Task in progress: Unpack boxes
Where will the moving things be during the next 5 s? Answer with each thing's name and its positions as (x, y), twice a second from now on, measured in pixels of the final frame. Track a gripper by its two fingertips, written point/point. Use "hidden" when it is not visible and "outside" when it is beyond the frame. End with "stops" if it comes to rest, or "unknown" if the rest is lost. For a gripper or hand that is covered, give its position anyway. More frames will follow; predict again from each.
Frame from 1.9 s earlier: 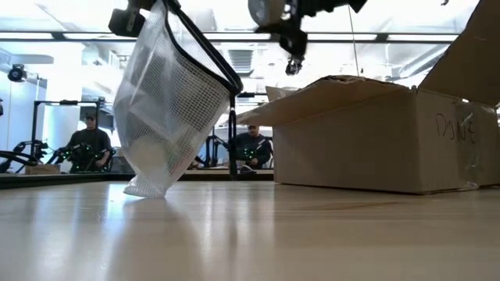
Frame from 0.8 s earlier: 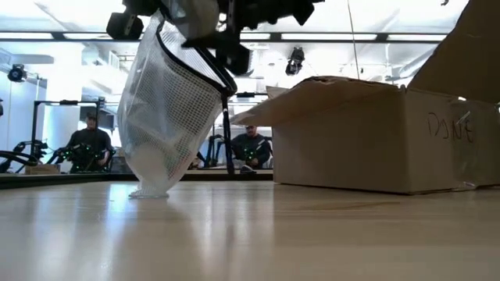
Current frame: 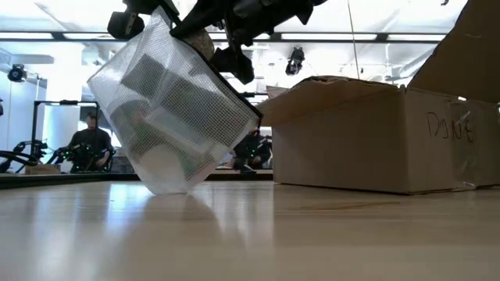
patterned ceramic bowl: (192, 47) (230, 81) (240, 128) (192, 169) (52, 174) (0, 179) (0, 184) stops
robot's right gripper: (174, 38)/(188, 69) (173, 30)/(187, 68) (175, 34)/(190, 72) (198, 36)/(208, 67) (237, 69)/(244, 92) (236, 86)/(241, 107) (239, 99)/(239, 100) (247, 86)/(247, 86) (245, 81)/(246, 94) (236, 98)/(238, 111) (237, 103)/(237, 103)

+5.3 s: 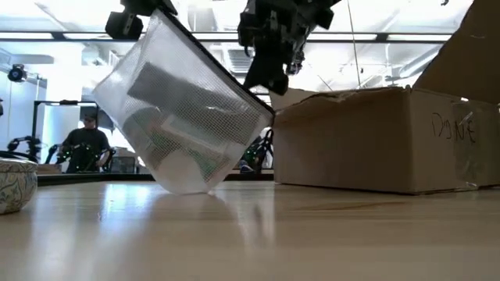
white mesh zipper pouch: (181, 108) (191, 132) (201, 155) (205, 163) (205, 162) (205, 162) (205, 162) (205, 162) (193, 164) stops
robot's left gripper: (174, 18)/(175, 16) (172, 21)/(176, 12) (173, 21)/(176, 12) (173, 21)/(176, 12) (175, 26)/(178, 17) (188, 46)/(192, 38) (236, 87)/(241, 80) (235, 128)/(242, 122) (170, 146)/(175, 144) (236, 113)/(242, 107) (249, 134)/(255, 128)
robot's right gripper: (245, 85)/(245, 85) (247, 78)/(247, 78) (262, 107)/(263, 110) (294, 117)/(296, 127) (341, 105)/(340, 112) (322, 111)/(323, 116) (319, 110)/(319, 115) (319, 110)/(319, 114) (317, 110)/(317, 113) (315, 110)/(315, 112) (311, 109)/(311, 111)

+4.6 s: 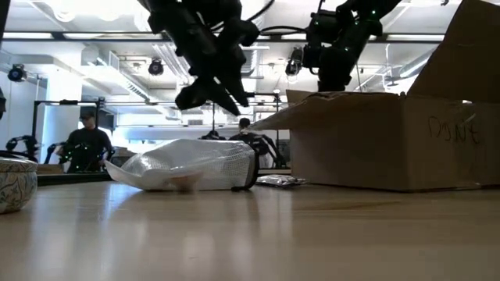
white mesh zipper pouch: (191, 165) (191, 165) (167, 167) stops
robot's left gripper: (241, 113)/(247, 107) (254, 137)/(260, 132) (213, 161)/(218, 157) (155, 146)/(158, 143) (175, 106)/(179, 102) (191, 113)/(200, 101) (181, 140)/(192, 125) (140, 160)/(148, 158) (152, 136)/(155, 134) (156, 137)/(153, 136) (144, 151)/(135, 154)
robot's right gripper: (314, 109)/(314, 112) (311, 109)/(311, 111) (307, 107)/(307, 108) (302, 104)/(303, 106) (296, 101)/(297, 103) (295, 100)/(296, 103) (294, 99)/(296, 102) (294, 100)/(296, 102) (292, 98)/(294, 101) (289, 95)/(291, 99) (285, 96)/(288, 99)

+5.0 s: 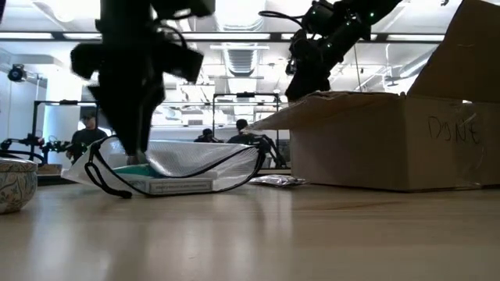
white mesh zipper pouch: (164, 166) (162, 168) (162, 168) (162, 168) (162, 168) (162, 168) (163, 167) (163, 166) (164, 165) (156, 162) (150, 159)
robot's left gripper: (144, 151)/(135, 154) (125, 163)/(124, 170) (133, 154)/(133, 154) (122, 152)/(118, 155) (124, 130)/(117, 128) (95, 121)/(81, 117) (79, 123)/(65, 116) (74, 119)/(58, 110) (74, 119)/(58, 110) (77, 118)/(61, 109) (100, 109)/(87, 95)
robot's right gripper: (285, 96)/(288, 99) (285, 108)/(288, 112) (284, 108)/(287, 111) (276, 96)/(275, 102) (255, 104)/(250, 109) (244, 116)/(238, 116) (243, 140)/(237, 138) (247, 181)/(243, 170) (223, 152)/(223, 147) (214, 140)/(214, 140) (203, 124)/(203, 124)

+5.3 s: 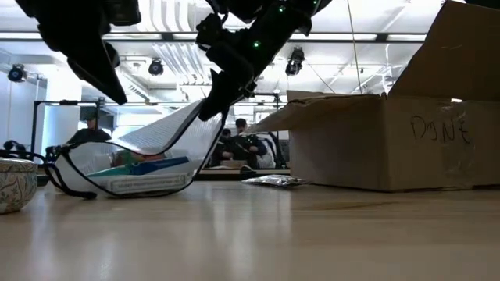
white mesh zipper pouch: (147, 156) (145, 156) (144, 155) (143, 154) (142, 153) (147, 151) (159, 140) (161, 142) (163, 143) stops
robot's left gripper: (122, 103)/(115, 90) (137, 122)/(138, 115) (122, 141)/(119, 141) (103, 146)/(96, 150) (88, 148)/(85, 152) (91, 145)/(91, 145) (124, 111)/(124, 111) (123, 111)/(123, 111) (122, 113)/(122, 113) stops
robot's right gripper: (201, 118)/(201, 118) (199, 117)/(199, 117) (199, 117)/(199, 117) (200, 111)/(200, 111) (200, 110)/(200, 110) (206, 115)/(206, 115) (207, 116)/(207, 116) (221, 111)/(222, 113) (270, 94)/(272, 98) (331, 100)/(331, 105) (400, 139)/(396, 148)

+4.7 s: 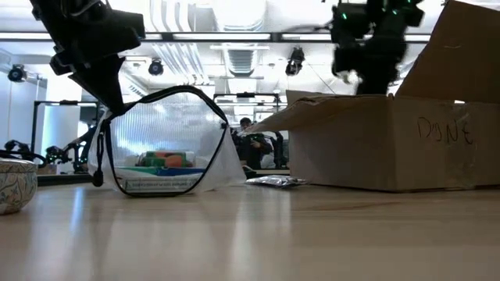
red snack packet: hidden hidden hidden hidden hidden hidden hidden hidden (303, 76) (278, 62) (267, 160)
robot's right gripper: (365, 115)/(362, 123) (412, 146)/(407, 155) (406, 161)/(401, 168) (394, 160)/(392, 167) (391, 162)/(388, 171) (387, 170)/(385, 173) (387, 168)/(387, 168) (355, 127)/(355, 127) (309, 70)/(309, 70) (275, 34)/(275, 34) (233, 49)/(233, 49)

